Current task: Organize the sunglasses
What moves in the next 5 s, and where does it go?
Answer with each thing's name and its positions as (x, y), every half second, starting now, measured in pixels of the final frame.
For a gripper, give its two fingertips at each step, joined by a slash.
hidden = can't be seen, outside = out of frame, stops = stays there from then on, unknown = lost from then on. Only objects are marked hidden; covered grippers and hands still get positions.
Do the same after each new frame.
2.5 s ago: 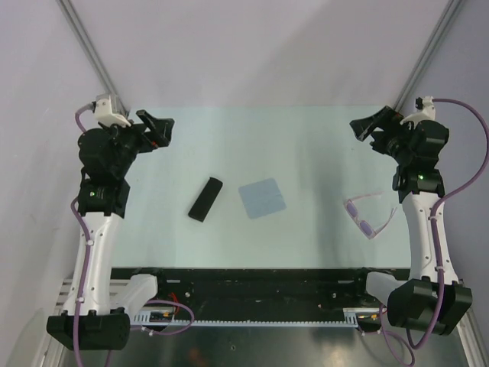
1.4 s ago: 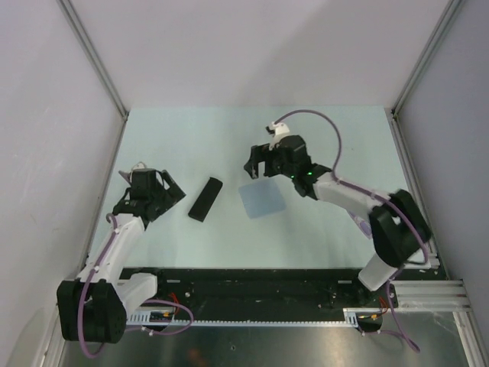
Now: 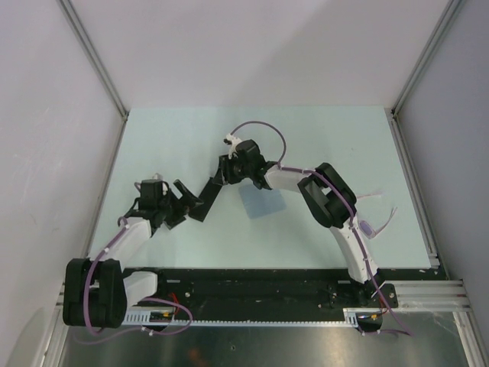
black glasses case: (206, 200) (204, 202) (202, 205) (201, 207) (200, 207) (199, 209) (199, 209) (210, 198) (219, 183) (208, 158) (204, 157)
robot's left gripper: (185, 217)/(201, 202) (180, 215)/(196, 199) (160, 207)/(175, 188) (155, 205)/(168, 185) (154, 205)/(168, 186) (154, 204)/(168, 186) (154, 204)/(168, 186) (154, 204)/(169, 187) (173, 192)/(185, 180) (190, 165)/(198, 160) (187, 156)/(193, 152)
robot's right gripper: (213, 181)/(220, 180) (219, 198)/(226, 195) (216, 201)/(231, 185) (215, 214)/(219, 190) (212, 211)/(214, 188) (219, 217)/(221, 201) (211, 220)/(214, 201) (212, 213)/(216, 202) (225, 194)/(233, 186) (216, 174)/(226, 166) (213, 174)/(223, 166)

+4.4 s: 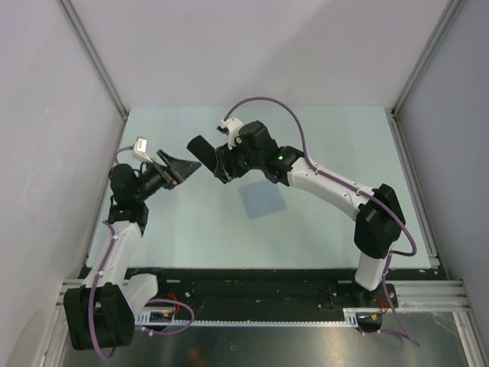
black glasses case: (209, 158) (205, 158) (203, 158) (203, 161) (207, 163) (213, 161) (218, 159) (216, 162) (214, 171) (211, 181) (208, 193)
robot's left gripper: (190, 169)/(199, 163) (187, 156)/(193, 151) (186, 155)/(191, 150) (188, 153)/(190, 151) (191, 154)/(193, 153) (195, 153)/(197, 154) (200, 152)/(201, 152) (203, 157)/(203, 157) (189, 162)/(189, 162) (179, 163)/(179, 162) (176, 163)/(177, 163)
robot's right gripper: (217, 174)/(227, 166) (213, 174)/(223, 167) (210, 176)/(220, 168) (210, 177)/(219, 169) (213, 178)/(222, 171) (220, 176)/(227, 170) (224, 171)/(231, 169) (222, 163)/(228, 165) (218, 178)/(224, 180) (215, 181)/(221, 184) (212, 194)/(217, 199)

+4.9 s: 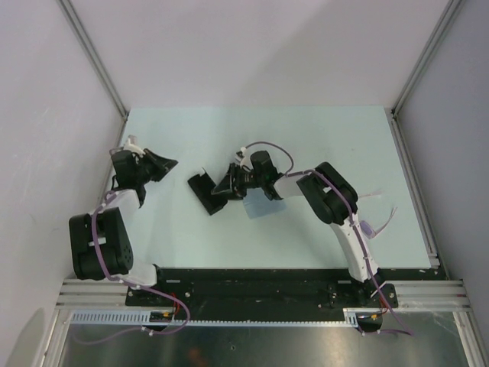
black glasses case: (208, 193) (207, 194) (206, 196) (209, 196) (209, 196) (210, 195) (211, 195) (204, 200) (198, 205) stops
robot's left gripper: (176, 162)/(176, 162) (177, 171)/(181, 167) (185, 185)/(195, 176) (190, 195)/(200, 186) (184, 194)/(197, 182) (161, 180)/(176, 167) (160, 180)/(174, 167) (162, 181)/(176, 167) (172, 207)/(186, 194) (177, 213)/(189, 203) (181, 203)/(187, 200)
robot's right gripper: (212, 193)/(218, 197) (209, 195)/(216, 201) (209, 192)/(218, 199) (213, 189)/(224, 193) (215, 187)/(227, 183) (224, 193)/(232, 189) (226, 193)/(227, 192) (221, 202)/(221, 202) (208, 210)/(212, 210) (206, 208)/(218, 210) (225, 175)/(237, 176)

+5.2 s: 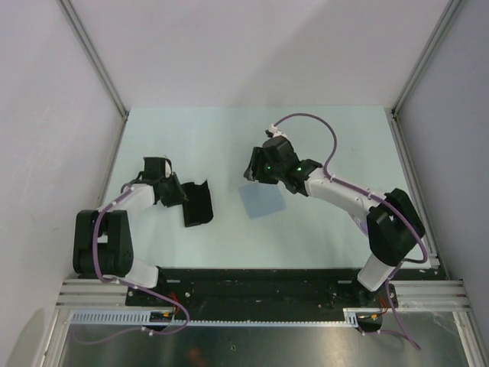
robot's left gripper: (182, 201)/(187, 199) (185, 190)/(189, 189) (190, 190)/(196, 191) (178, 172)/(197, 173) (213, 173)/(230, 172) (237, 185)/(249, 184) (237, 186)/(246, 185) (237, 188)/(246, 187) (240, 187)/(244, 187) (243, 187)/(243, 187) (245, 187)/(245, 187)
robot's right gripper: (245, 175)/(257, 177) (262, 175)/(274, 176) (274, 176)/(287, 177) (280, 183)/(292, 184) (278, 191)/(289, 191) (275, 182)/(285, 182) (272, 175)/(279, 175) (269, 178)/(275, 177) stops

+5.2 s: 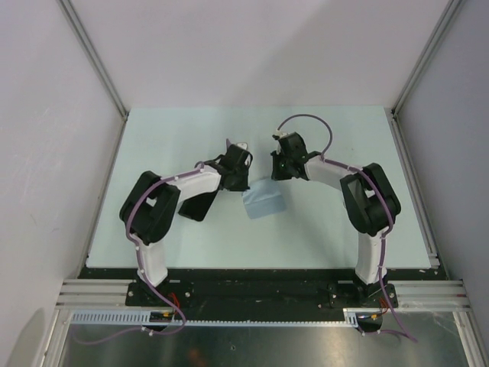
light blue cleaning cloth: (264, 198) (264, 200) (266, 204) (266, 206) stops
robot's left gripper: (246, 188)/(246, 188) (249, 191)/(249, 191) (252, 199)/(252, 199) (252, 207)/(252, 207) (254, 209)/(254, 209) (252, 208)/(257, 210) (246, 205)/(258, 207) (250, 201)/(252, 202) (254, 205)/(255, 205) (253, 201)/(254, 201) (243, 198)/(245, 198)
robot's right gripper: (273, 177)/(273, 177) (274, 179)/(274, 179) (278, 188)/(279, 188) (280, 198)/(281, 198) (281, 200)/(282, 200) (279, 197)/(285, 196) (277, 194)/(285, 193) (277, 193)/(279, 193) (273, 199)/(275, 199) (270, 196)/(272, 196) (277, 191)/(279, 191)

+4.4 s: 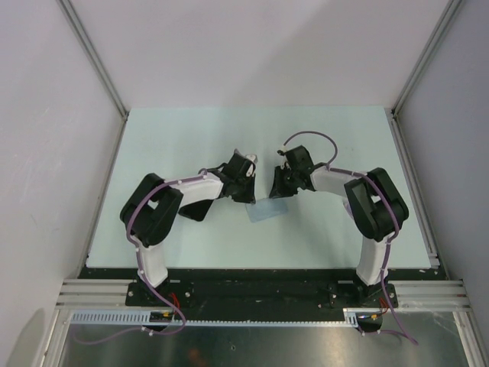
black glasses case: (199, 199) (199, 199) (199, 199) (199, 199) (199, 199) (203, 194) (208, 189) (213, 190) (218, 195) stops
robot's left gripper: (253, 201)/(254, 201) (246, 199)/(247, 199) (235, 185)/(244, 186) (190, 176)/(212, 176) (190, 178)/(204, 180) (197, 179)/(200, 179) (211, 173)/(212, 174) (218, 169)/(218, 169) (224, 173)/(224, 173) (219, 168)/(225, 177) (218, 150)/(237, 163)
robot's right gripper: (271, 196)/(272, 196) (275, 192)/(277, 193) (275, 186)/(282, 186) (264, 179)/(271, 179) (269, 183)/(275, 183) (272, 184)/(278, 184) (275, 183)/(281, 183) (279, 183)/(285, 183) (282, 182)/(288, 182) (284, 181)/(291, 181) (286, 178)/(294, 179)

